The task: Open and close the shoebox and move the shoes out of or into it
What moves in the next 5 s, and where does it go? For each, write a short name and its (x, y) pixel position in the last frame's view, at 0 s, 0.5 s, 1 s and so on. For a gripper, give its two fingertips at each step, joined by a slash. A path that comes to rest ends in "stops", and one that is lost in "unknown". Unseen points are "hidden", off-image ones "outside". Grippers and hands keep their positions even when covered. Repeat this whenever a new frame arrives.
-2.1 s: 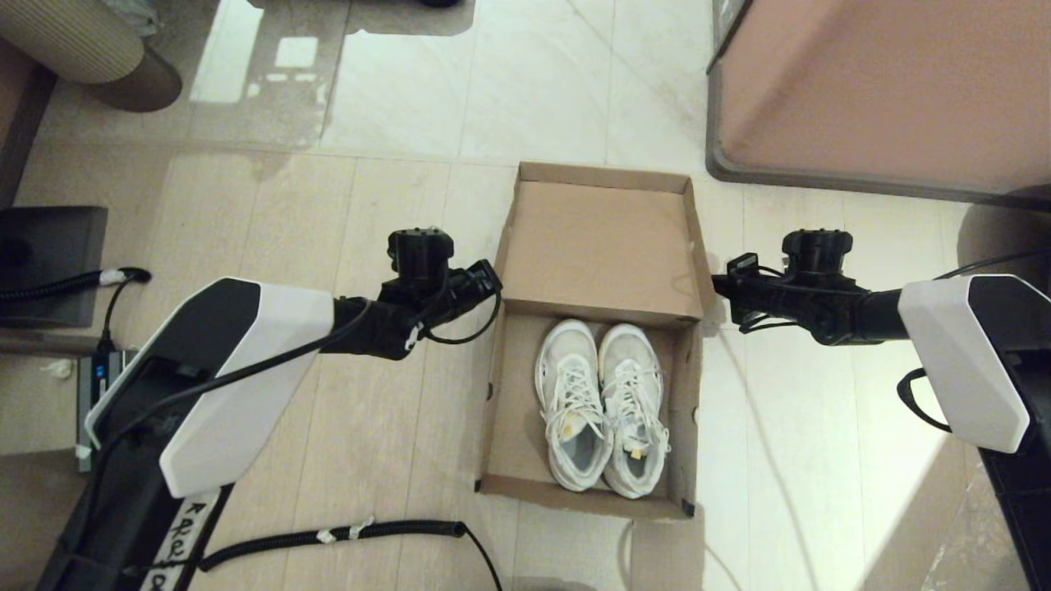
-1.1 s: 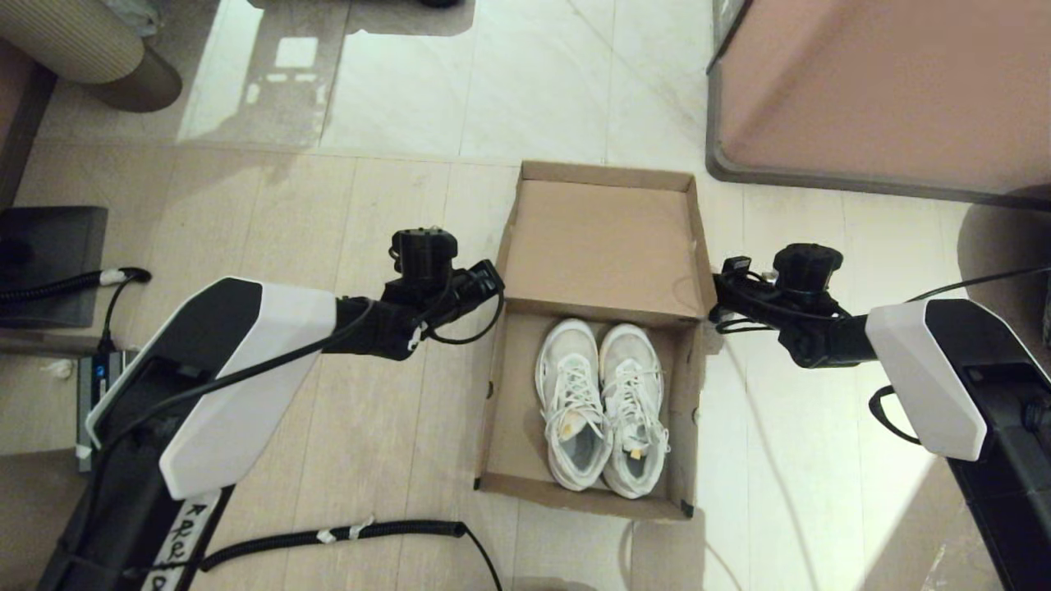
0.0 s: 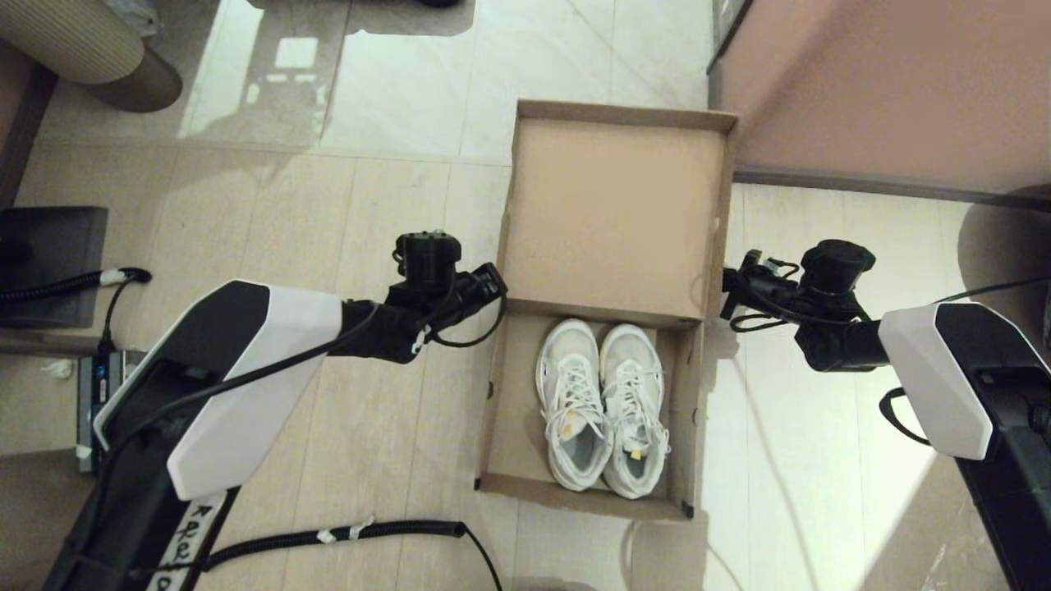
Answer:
brown cardboard shoebox: (604, 307) (615, 290) (619, 287) (620, 290) (621, 299) (621, 314) (619, 349) (611, 404) (596, 411) stops
robot's left gripper: (503, 289)/(504, 288) (505, 283)/(507, 282) (484, 251)/(485, 250) (449, 202)/(451, 201) (439, 196)/(440, 195) (450, 194)/(451, 193) (461, 196)/(462, 195) (508, 196)/(509, 195) (547, 244)/(548, 243) (584, 371)/(586, 371) (556, 436)/(559, 436)
robot's right gripper: (689, 263)/(688, 265) (693, 246)/(692, 248) (710, 227)/(709, 229) (722, 196)/(721, 199) (741, 166)/(740, 169) (752, 181)/(752, 184) (769, 228)/(768, 232) (781, 313)/(780, 317) (837, 299)/(835, 303) (903, 327)/(902, 329) (837, 427)/(838, 427)

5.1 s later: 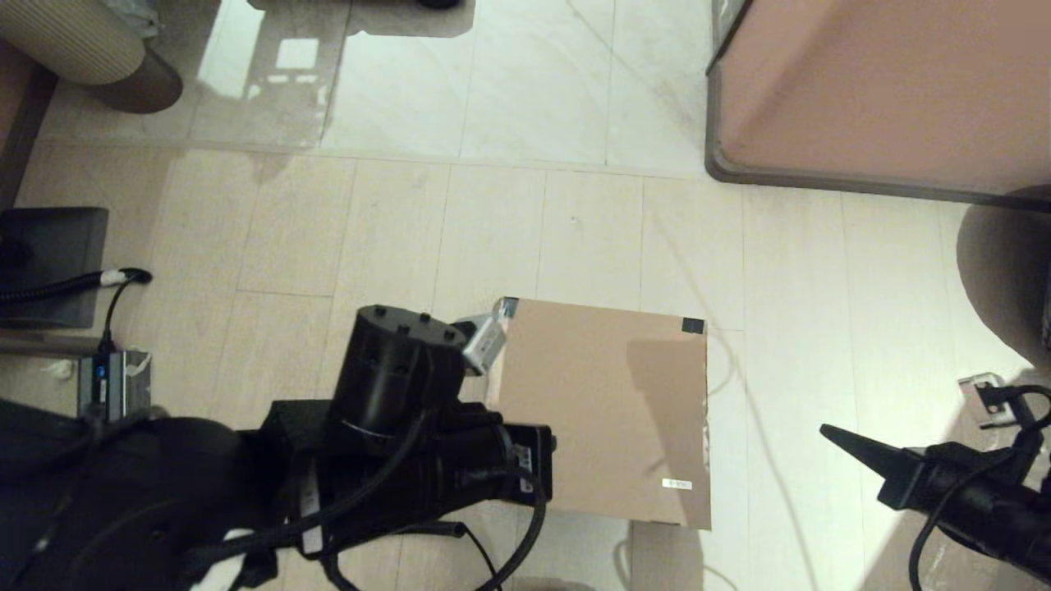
robot's left gripper: (543, 439)/(546, 440) (383, 479)/(386, 479) (288, 550)/(291, 550) (253, 542)/(257, 542) (165, 547)/(169, 547) outside outside outside outside outside outside
robot's right gripper: (825, 430)/(826, 430) (753, 479)/(755, 478) (817, 461)/(820, 460) (916, 436)/(920, 437) outside outside outside stops

